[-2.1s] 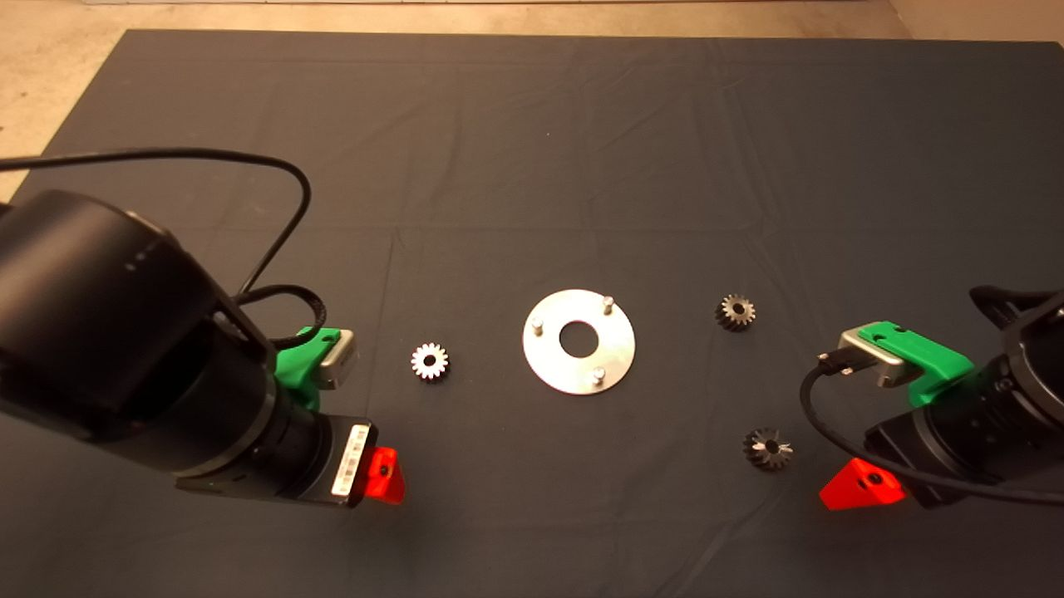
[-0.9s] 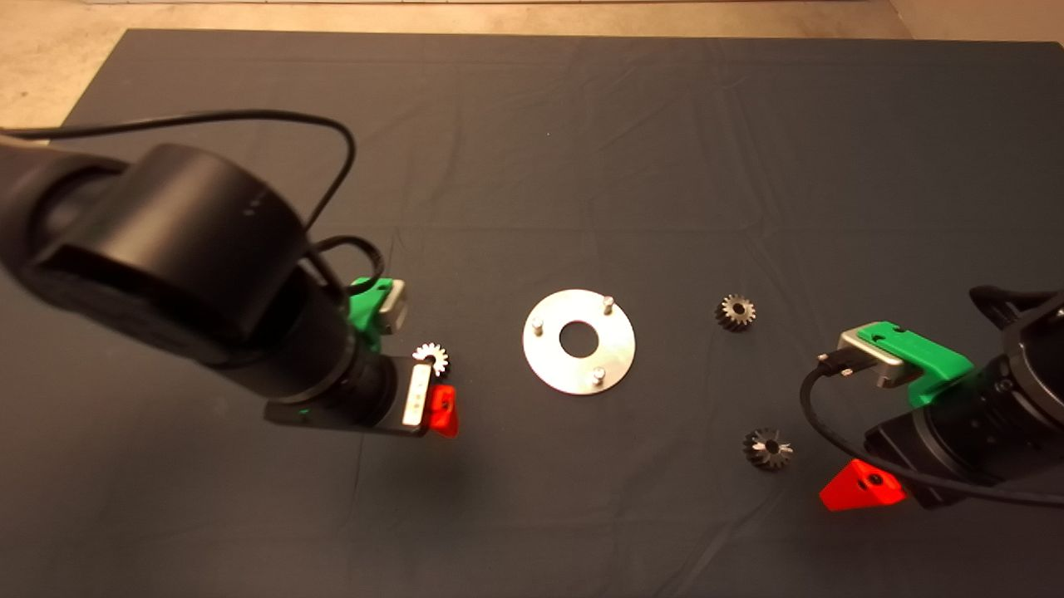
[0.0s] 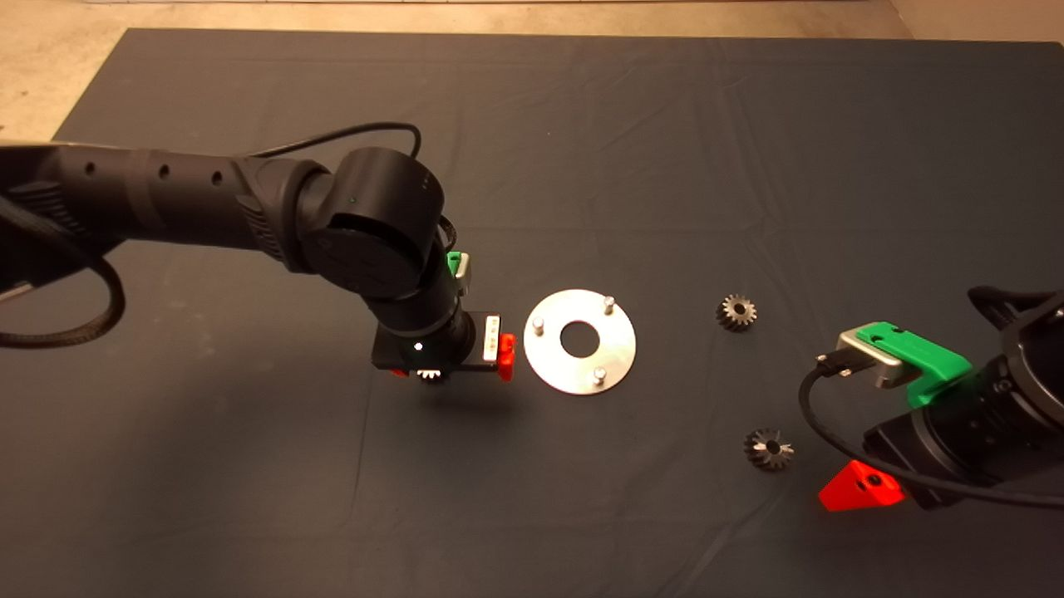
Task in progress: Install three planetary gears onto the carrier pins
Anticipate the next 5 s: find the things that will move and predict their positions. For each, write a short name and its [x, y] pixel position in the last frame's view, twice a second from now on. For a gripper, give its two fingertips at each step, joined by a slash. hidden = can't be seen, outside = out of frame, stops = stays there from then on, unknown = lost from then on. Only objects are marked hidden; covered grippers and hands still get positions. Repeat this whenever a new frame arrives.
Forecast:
robot's left gripper: [416, 378]/[502, 375] [418, 373]/[497, 371] [404, 368]/[482, 367] [394, 365]/[468, 364] [396, 364]/[458, 363] [400, 371]/[456, 370] [402, 372]/[451, 370] [407, 367]/[452, 367] [412, 364]/[448, 364] stops
robot's right gripper: [835, 503]/[921, 468] [834, 507]/[920, 471] [833, 510]/[919, 474] [832, 511]/[917, 474] [832, 511]/[917, 474] [829, 512]/[914, 474] [827, 515]/[910, 476] stops

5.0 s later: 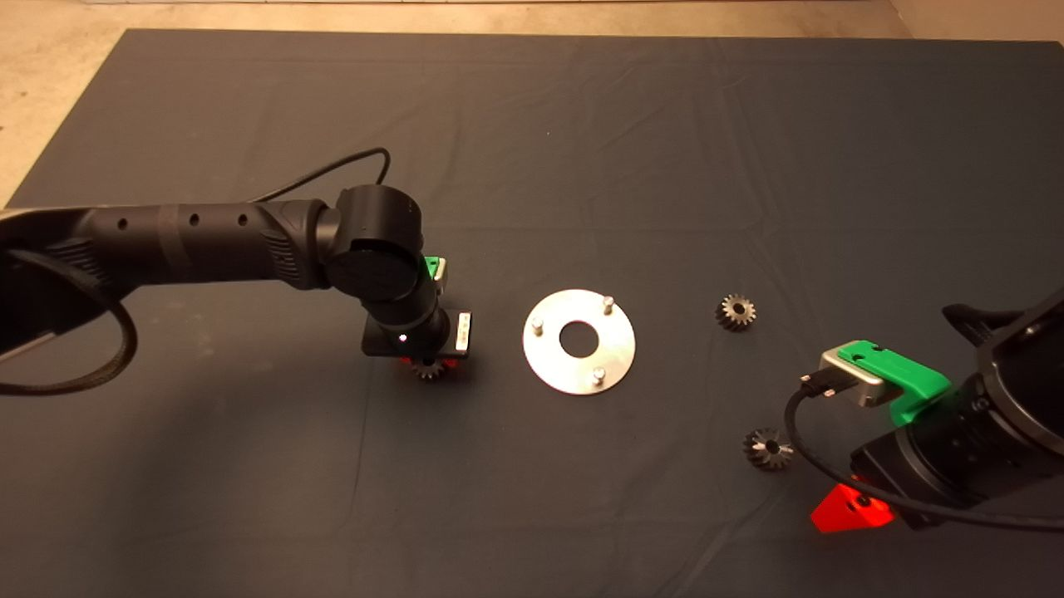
silver planetary gear: [429, 362] [429, 362] [430, 363] [435, 365] [471, 357] [494, 342] [512, 332] [527, 323] [531, 318] stops
robot's left gripper: [418, 362]/[447, 362] [419, 363]/[446, 363] [421, 364]/[446, 363] [426, 368]/[451, 368] [461, 357]/[487, 359] [489, 342]/[515, 344] [511, 330]/[537, 333] [526, 320]/[551, 324] [522, 313]/[547, 316] stops
robot's right gripper: [826, 524]/[909, 484] [826, 523]/[909, 484] [826, 524]/[909, 484] [824, 526]/[906, 485] [823, 531]/[905, 490] [824, 553]/[904, 511] [826, 559]/[907, 518] [845, 551]/[932, 520] stops

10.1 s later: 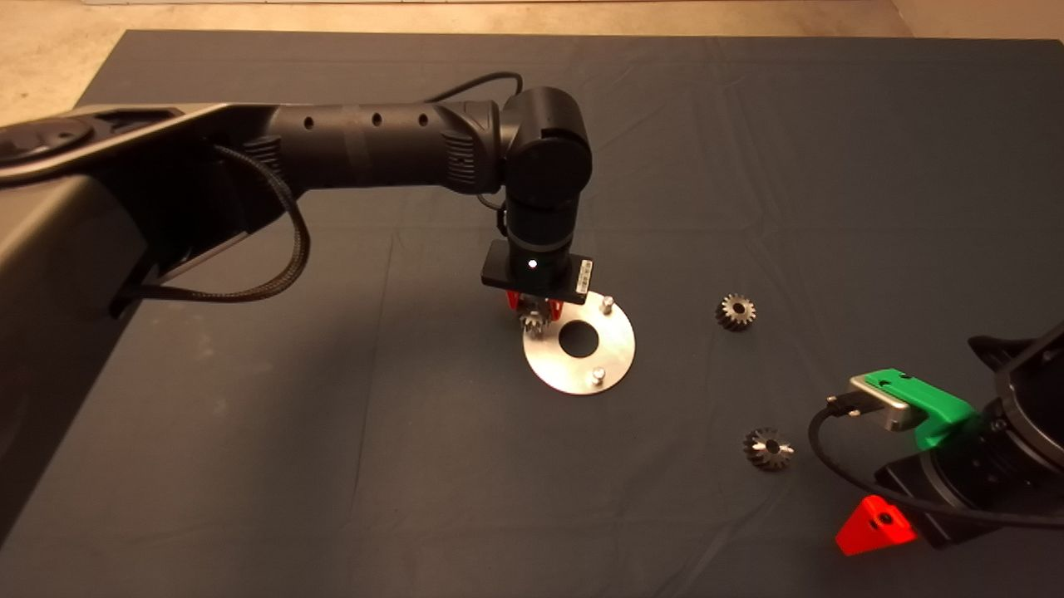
silver planetary gear: [535, 316] [535, 316] [535, 319] [537, 325] [537, 339] stops
robot's left gripper: [526, 312]/[550, 316] [526, 312]/[550, 316] [527, 315]/[551, 319] [528, 319]/[553, 323] [529, 335]/[553, 339] [527, 334]/[556, 339] [517, 279]/[556, 286] [428, 322]/[483, 329] [224, 474]/[302, 469] [189, 528]/[274, 521] [187, 538]/[272, 532]
robot's right gripper: [852, 548]/[941, 520] [852, 548]/[941, 520] [852, 548]/[941, 520] [852, 548]/[941, 520] [852, 548]/[941, 520] [852, 548]/[941, 520] [852, 548]/[941, 520] [853, 537]/[929, 498] [841, 479]/[888, 425] [835, 494]/[867, 423] [813, 500]/[841, 426]

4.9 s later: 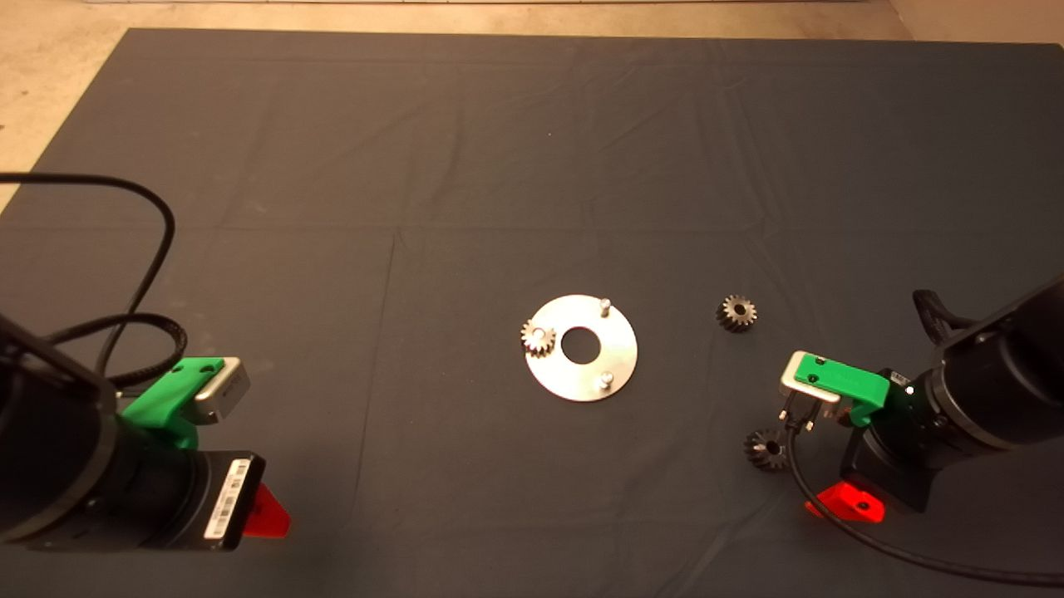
dark metal planetary gear: [768, 448] [768, 448] [768, 448] [768, 448] [768, 448] [768, 448] [768, 448] [768, 448] [768, 448] [768, 448] [752, 417]
robot's left gripper: [187, 536]/[272, 530] [186, 540]/[271, 535] [185, 544]/[271, 538] [185, 552]/[270, 546] [185, 557]/[270, 552] [185, 557]/[270, 552] [184, 560]/[270, 554] stops
robot's right gripper: [816, 503]/[844, 428] [798, 496]/[825, 421] [782, 489]/[812, 420] [760, 481]/[789, 417] [751, 473]/[777, 417] [752, 477]/[775, 427] [754, 476]/[773, 434] [757, 469]/[774, 434] [758, 464]/[772, 436] [759, 464]/[772, 437] [751, 431]/[763, 404]

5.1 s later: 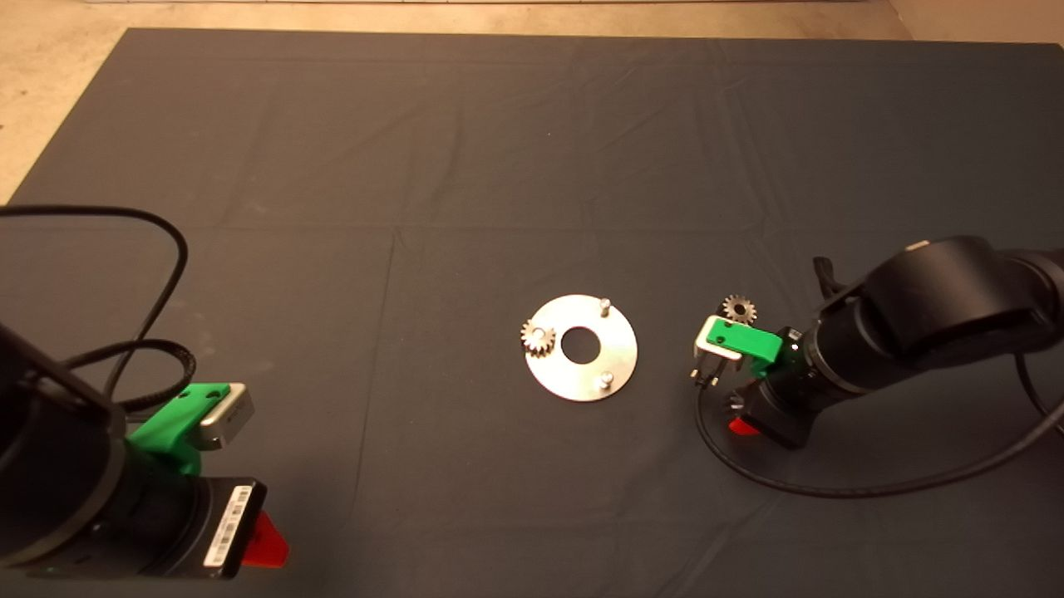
dark metal planetary gear: [747, 407] [686, 392] [626, 377] [602, 367] [603, 362] [604, 363] [604, 368] stops
robot's right gripper: [738, 425]/[750, 399] [667, 409]/[679, 382] [609, 389]/[622, 363] [594, 379]/[608, 353] [597, 376]/[609, 350] [599, 378]/[611, 352] [598, 387]/[611, 361] stops

